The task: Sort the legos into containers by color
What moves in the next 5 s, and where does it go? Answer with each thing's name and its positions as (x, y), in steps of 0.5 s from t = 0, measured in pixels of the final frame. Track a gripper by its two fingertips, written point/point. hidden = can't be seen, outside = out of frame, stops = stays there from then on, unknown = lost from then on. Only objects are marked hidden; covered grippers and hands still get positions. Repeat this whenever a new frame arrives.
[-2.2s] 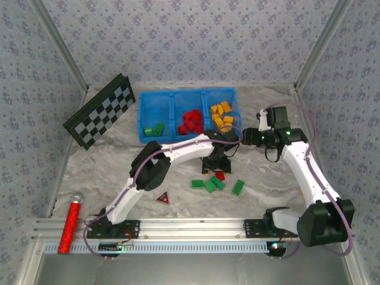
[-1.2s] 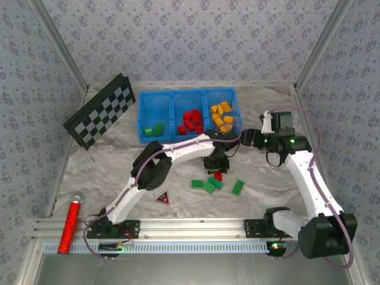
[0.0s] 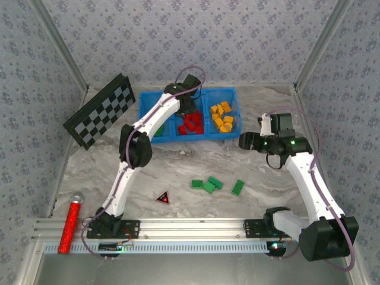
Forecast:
long green lego brick: (238, 188) (238, 188) (238, 188) (238, 188) (238, 188) (238, 188) (236, 188) (211, 167) (171, 132) (157, 116) (160, 116)
long teal-green lego brick: (216, 183) (216, 183) (216, 183) (216, 183) (216, 183) (216, 183) (216, 183) (211, 180) (203, 175) (200, 173) (200, 173)
robot's left gripper: (182, 112)/(187, 111) (179, 111)/(186, 110) (181, 105)/(191, 106) (208, 153)/(220, 160) (225, 167)/(238, 176) (232, 174)/(245, 183) (231, 183)/(241, 190) (229, 182)/(234, 185) (171, 116)/(177, 116) (151, 116)/(157, 115) (155, 113)/(164, 111)
robot's right gripper: (241, 141)/(257, 143) (237, 144)/(253, 145) (239, 143)/(255, 144) (259, 139)/(276, 147) (254, 147)/(270, 157) (254, 149)/(272, 158) (258, 148)/(276, 158) (258, 148)/(276, 158) (254, 142)/(270, 152) (241, 133)/(258, 140) (234, 138)/(252, 143)

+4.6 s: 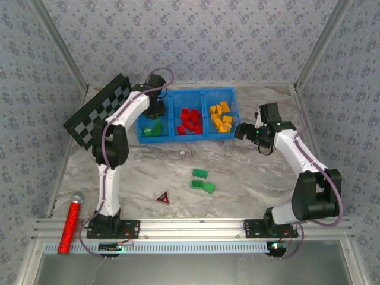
long teal-green lego brick: (200, 173) (200, 173) (200, 173) (200, 173) (200, 173) (200, 173) (190, 154) (179, 134) (169, 121) (158, 119) (151, 118)
robot's left gripper: (153, 116)/(160, 115) (155, 111)/(164, 109) (160, 108)/(172, 112) (180, 150)/(186, 162) (196, 157)/(199, 169) (199, 166)/(201, 178) (199, 171)/(201, 177) (192, 161)/(194, 165) (157, 111)/(161, 113) (150, 114)/(154, 114) (148, 115)/(155, 116)
robot's right gripper: (238, 135)/(256, 141) (233, 135)/(251, 140) (232, 132)/(251, 134) (233, 135)/(253, 137) (236, 136)/(255, 137) (235, 138)/(255, 139) (236, 138)/(256, 139) (236, 139)/(255, 140) (236, 138)/(255, 139) (232, 138)/(251, 139) (231, 139)/(250, 139)

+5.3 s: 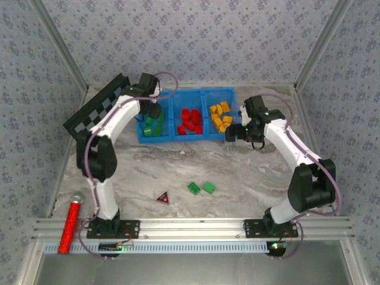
square green lego brick: (209, 187) (209, 187) (209, 187) (209, 187) (208, 188) hidden hidden hidden (158, 115) (158, 115) hidden
robot's left gripper: (147, 111)/(156, 114) (189, 155)/(191, 166) (209, 178)/(208, 190) (210, 180)/(209, 193) (210, 181)/(208, 194) (209, 183)/(209, 189) (182, 120)/(186, 125) (150, 105)/(156, 107) (155, 114)/(161, 115) (150, 113)/(161, 114) (158, 139)/(170, 138)
robot's right gripper: (229, 138)/(248, 139) (236, 134)/(255, 135) (239, 142)/(258, 143) (238, 142)/(257, 143) (236, 143)/(255, 145) (236, 143)/(255, 145) (236, 143)/(255, 145) (235, 144)/(254, 145) (237, 145)/(256, 146) (237, 145)/(255, 146) (236, 142)/(255, 143)

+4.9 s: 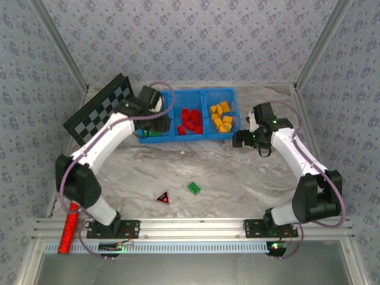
robot's left gripper: (153, 125)/(165, 126) (178, 176)/(188, 171) (189, 185)/(201, 179) (190, 194)/(201, 188) (190, 195)/(201, 189) (190, 195)/(199, 190) (191, 194)/(198, 189) (195, 171)/(202, 166) (199, 169)/(211, 171) (187, 185)/(197, 194) (195, 187)/(205, 196)

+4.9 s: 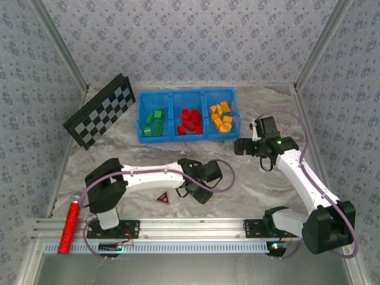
robot's left gripper: (194, 187)/(204, 196) (195, 190)/(205, 199) (197, 188)/(201, 191) (171, 122)/(177, 122) (154, 113)/(159, 112) (152, 111)/(163, 109) (122, 111)/(143, 109) (101, 149)/(122, 145) (105, 139)/(125, 136) stops
robot's right gripper: (238, 147)/(259, 148) (238, 148)/(258, 148) (238, 145)/(258, 145) (238, 139)/(258, 139) (232, 132)/(252, 131) (232, 135)/(252, 133) (239, 137)/(261, 134) (252, 143)/(274, 145) (252, 141)/(273, 142) (253, 137)/(273, 137) (252, 137)/(272, 137)

